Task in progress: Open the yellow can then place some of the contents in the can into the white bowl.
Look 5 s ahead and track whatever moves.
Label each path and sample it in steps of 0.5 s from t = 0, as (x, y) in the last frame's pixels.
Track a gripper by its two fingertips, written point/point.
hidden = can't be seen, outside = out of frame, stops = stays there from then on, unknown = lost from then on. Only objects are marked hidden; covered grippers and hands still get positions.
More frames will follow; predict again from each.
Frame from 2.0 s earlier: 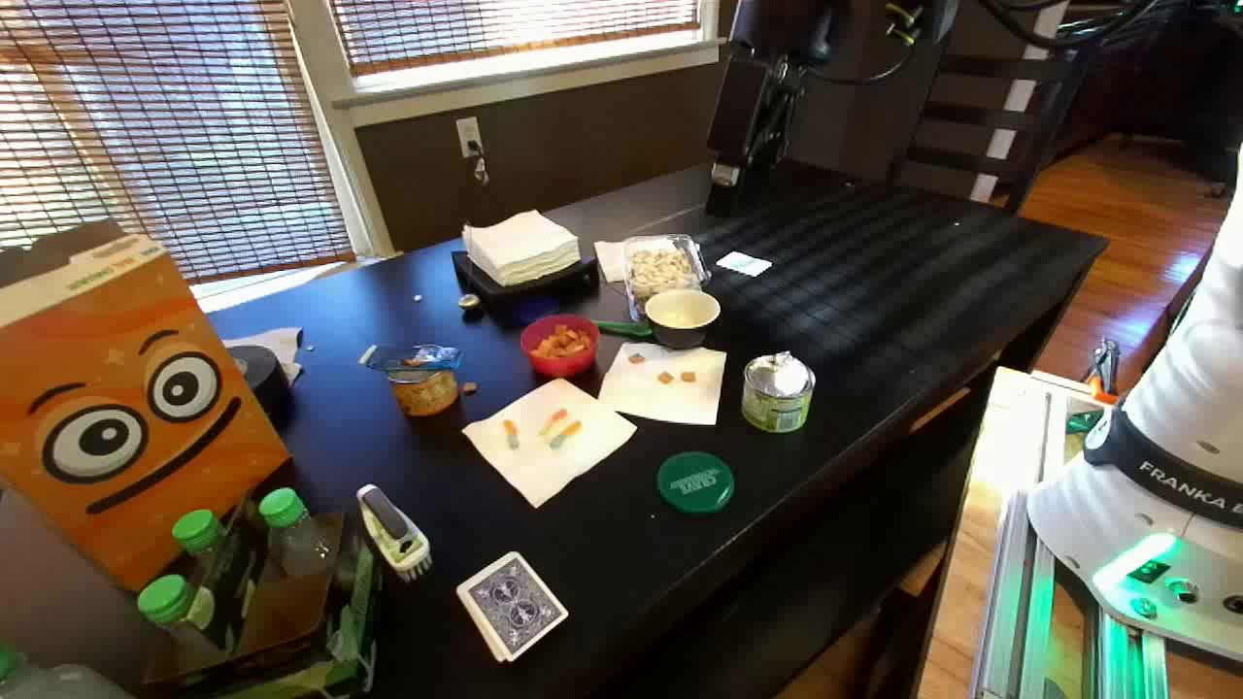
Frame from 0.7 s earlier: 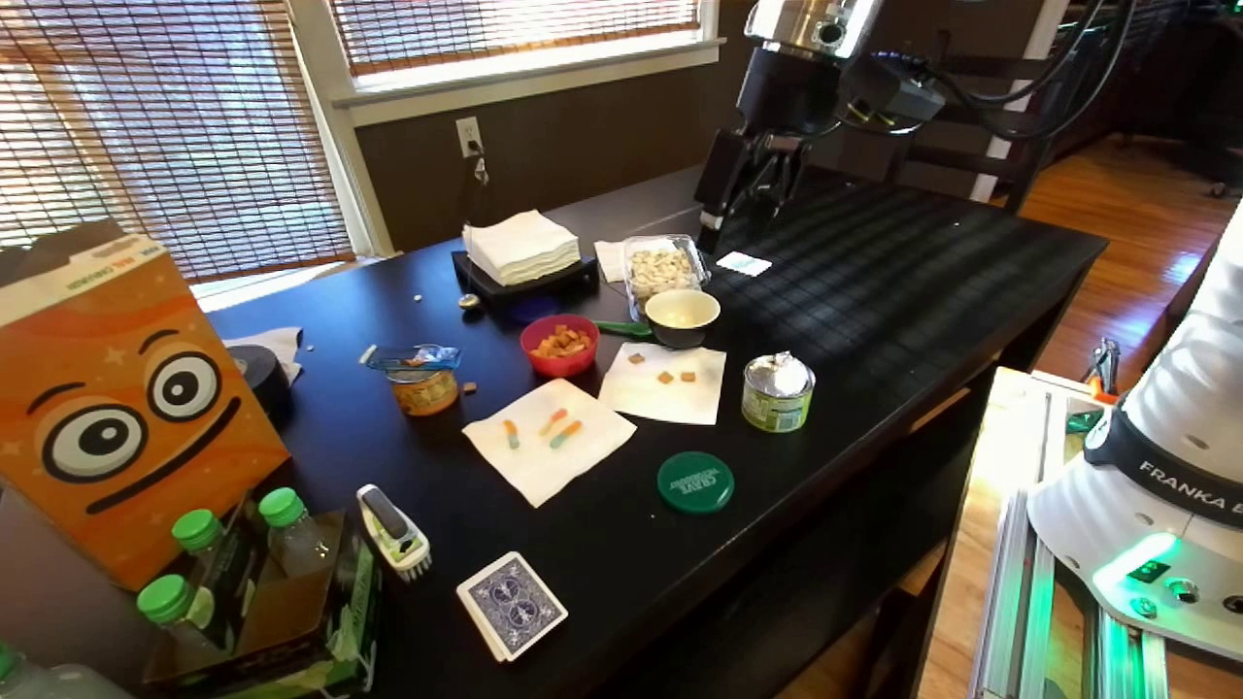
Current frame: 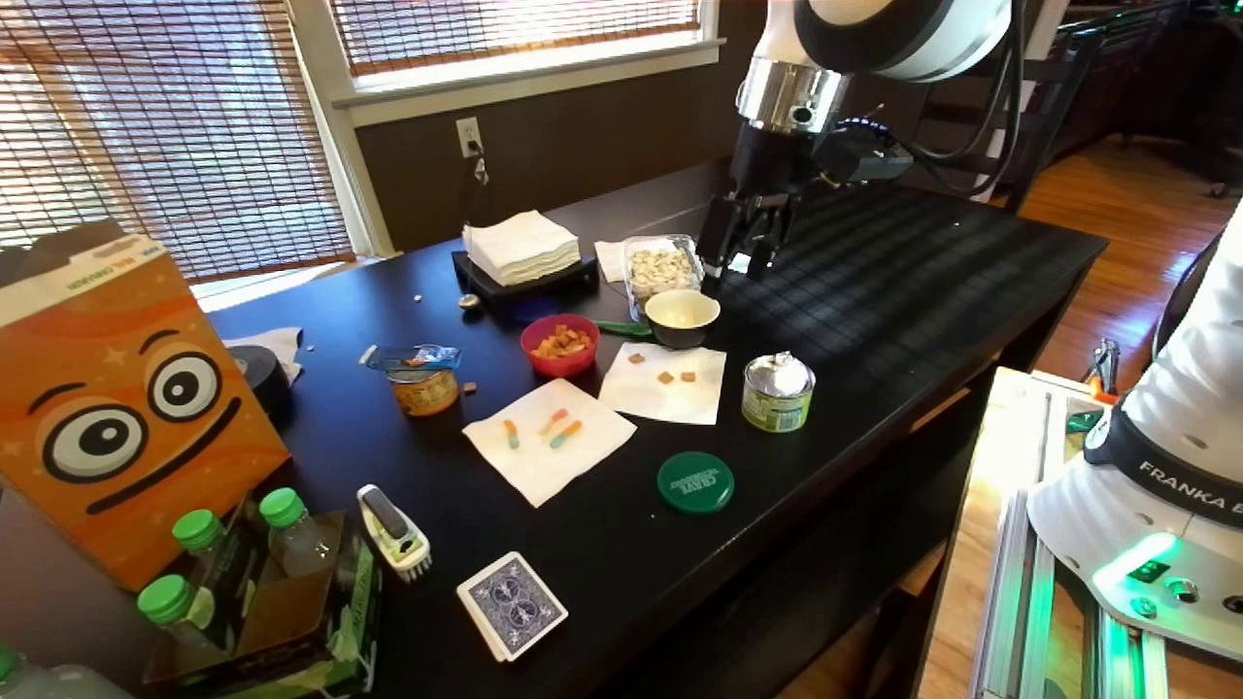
silver foil seal: (779, 373) (779, 373) (779, 373) (779, 373) (779, 373) (779, 373) (775, 373) (762, 373) (752, 371) stops
gripper: (751, 278)/(710, 293) (760, 286)/(722, 301) (788, 292)/(743, 323) (820, 305)/(772, 335) (821, 342)/(771, 366) (810, 366)/(769, 385) (791, 370)/(769, 379) (776, 368)/(761, 372) (763, 365)/(762, 365) (764, 362)/(762, 362) (754, 353)/(753, 353)

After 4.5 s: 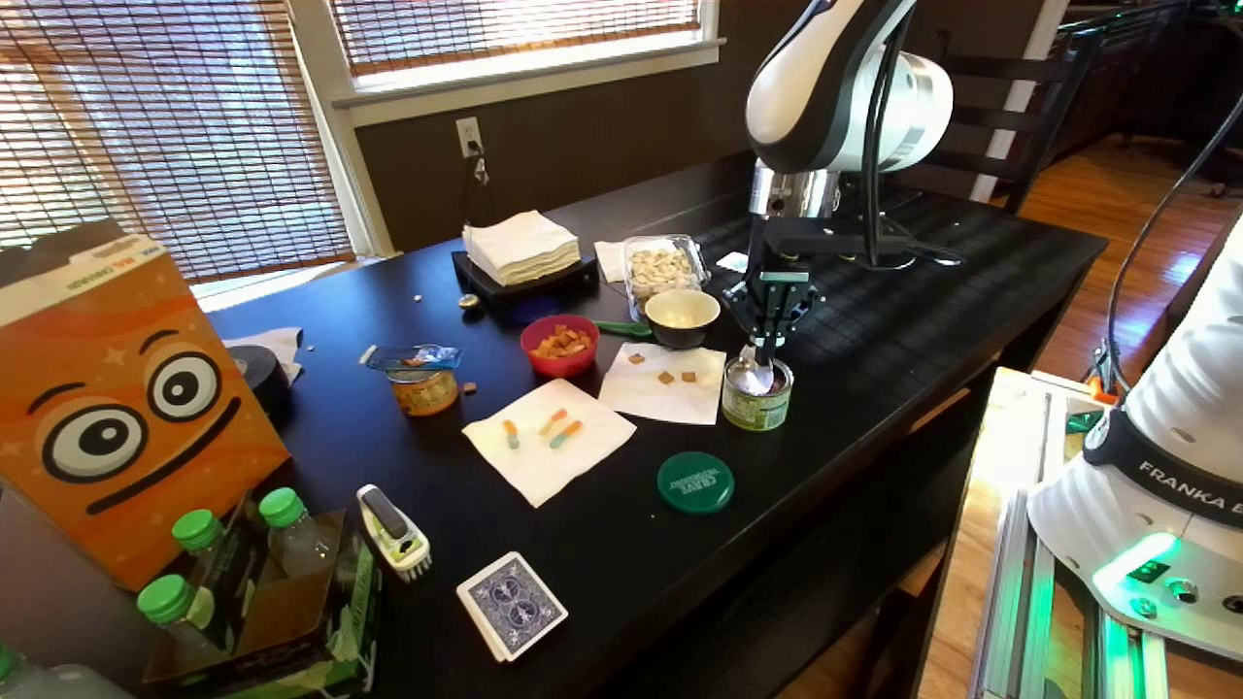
gripper: (764, 362)/(762, 362) (754, 353)/(753, 352) (754, 360)/(752, 359) (747, 357)/(746, 356) (745, 348)/(739, 346) (763, 319)/(721, 305) (790, 313)/(721, 304) (782, 304)/(720, 312) (782, 303)/(721, 312) (767, 294)/(722, 316) (752, 307)/(736, 325)

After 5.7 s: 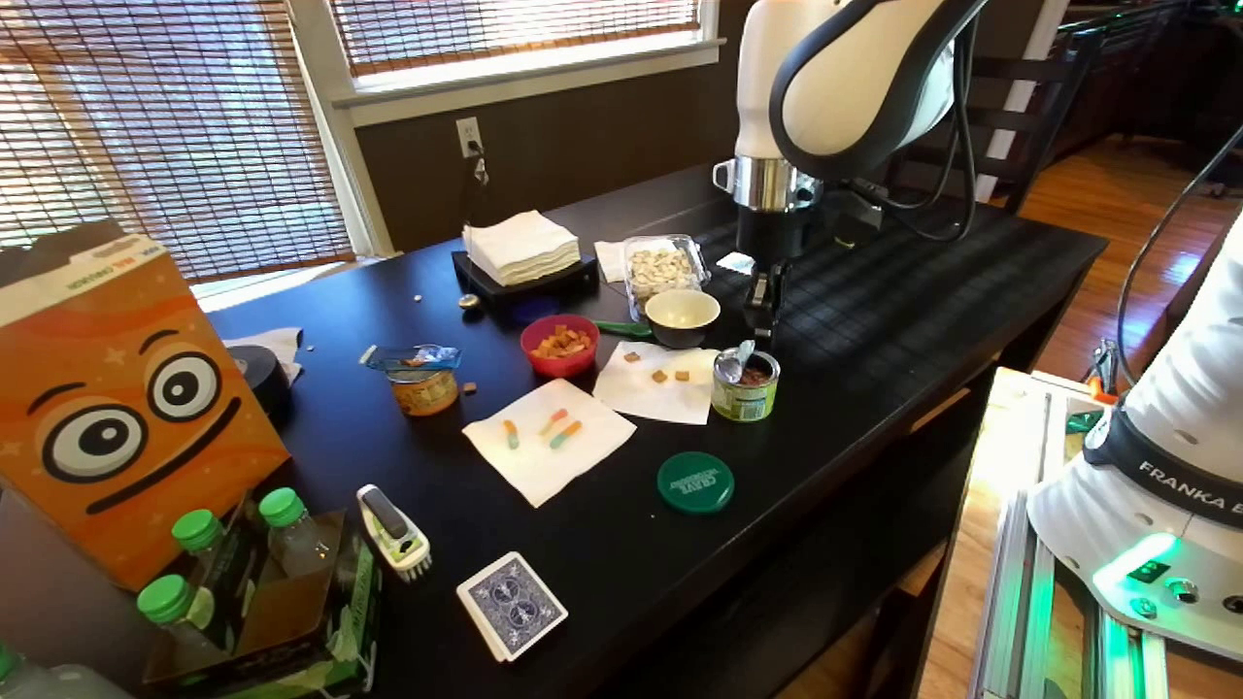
gripper: (763, 347)/(763, 347) (765, 363)/(765, 364) (753, 372)/(753, 373) (751, 372)/(741, 384) (753, 367)/(736, 388) (753, 367)/(737, 388) (753, 371)/(737, 391) (747, 379)/(739, 389) stops

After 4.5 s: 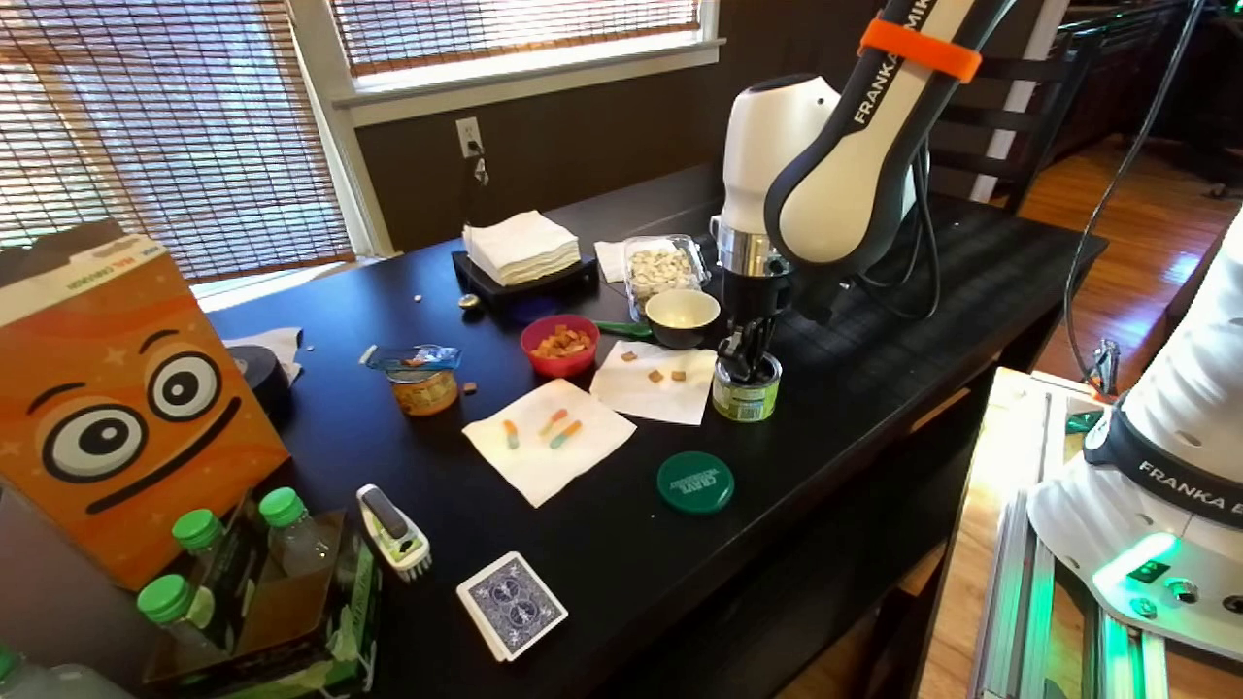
small brown nut: hidden hidden hidden (752, 357) (759, 325) (769, 284) (749, 256) (708, 262) (690, 274) hidden hidden
gripper: (744, 383)/(741, 387) (747, 379)/(744, 383) (751, 363)/(747, 367) (753, 345)/(749, 349) (764, 316)/(760, 320) (772, 280)/(768, 284) (751, 250)/(747, 254) (707, 253)/(703, 256) (690, 271)/(686, 274) (691, 274)/(678, 284) (701, 262)/(668, 285)

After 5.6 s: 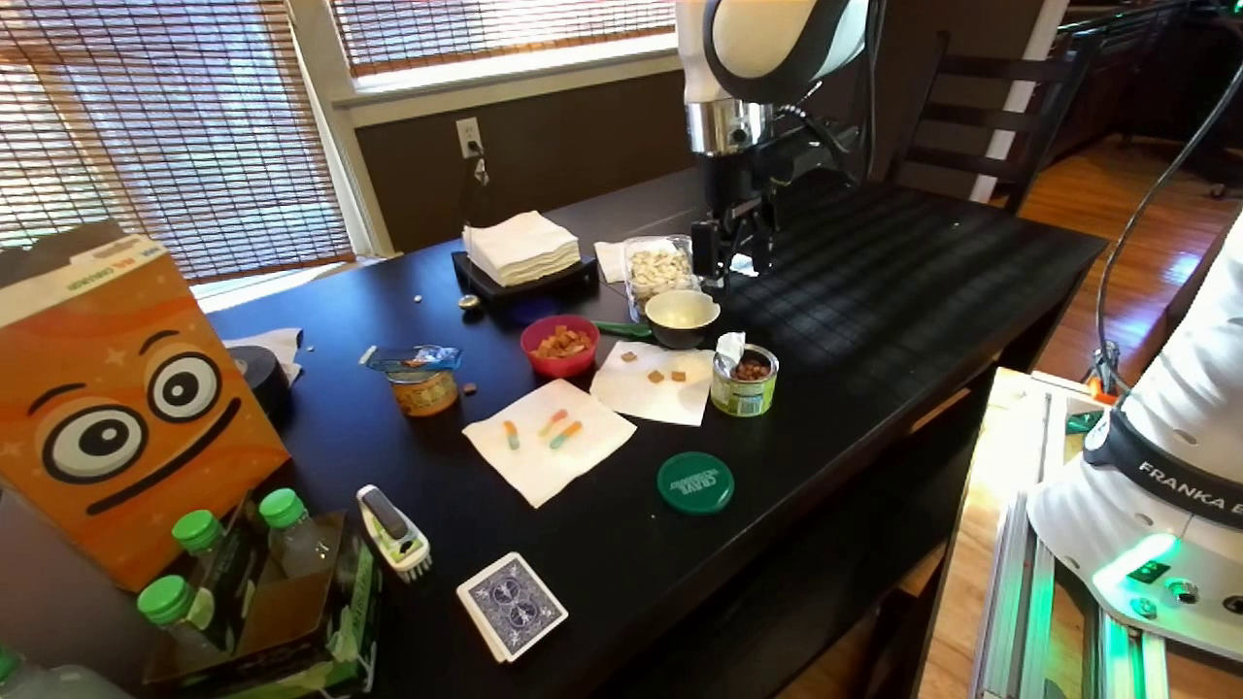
gripper: (760, 271)/(723, 300) (791, 305)/(762, 334) (767, 337)/(754, 349) (753, 353)/(746, 359) (754, 369)/(750, 373) (759, 368)/(750, 375) (764, 365)/(747, 378) (763, 367)/(745, 381) (759, 368)/(739, 383) (747, 373)/(743, 376) (746, 373)/(742, 376)

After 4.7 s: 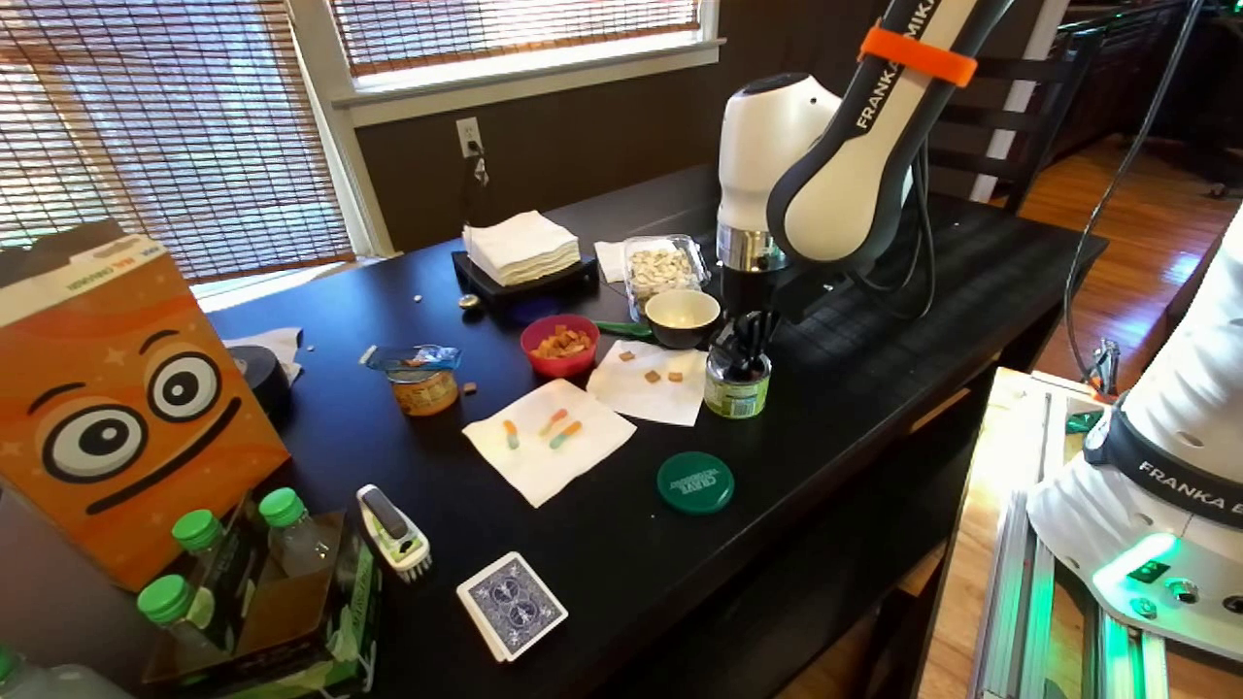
small brown nut: hidden hidden hidden hidden (763, 297) (738, 285) (703, 269) (686, 280) (679, 310) stops
gripper: (746, 373)/(742, 376) (746, 372)/(743, 375) (749, 362)/(745, 365) (758, 342)/(754, 344) (761, 307)/(756, 309) (728, 256)/(723, 258) (695, 255)/(691, 257) (687, 265)/(679, 269) (697, 254)/(666, 270) (718, 228)/(671, 250) (748, 189)/(695, 210)

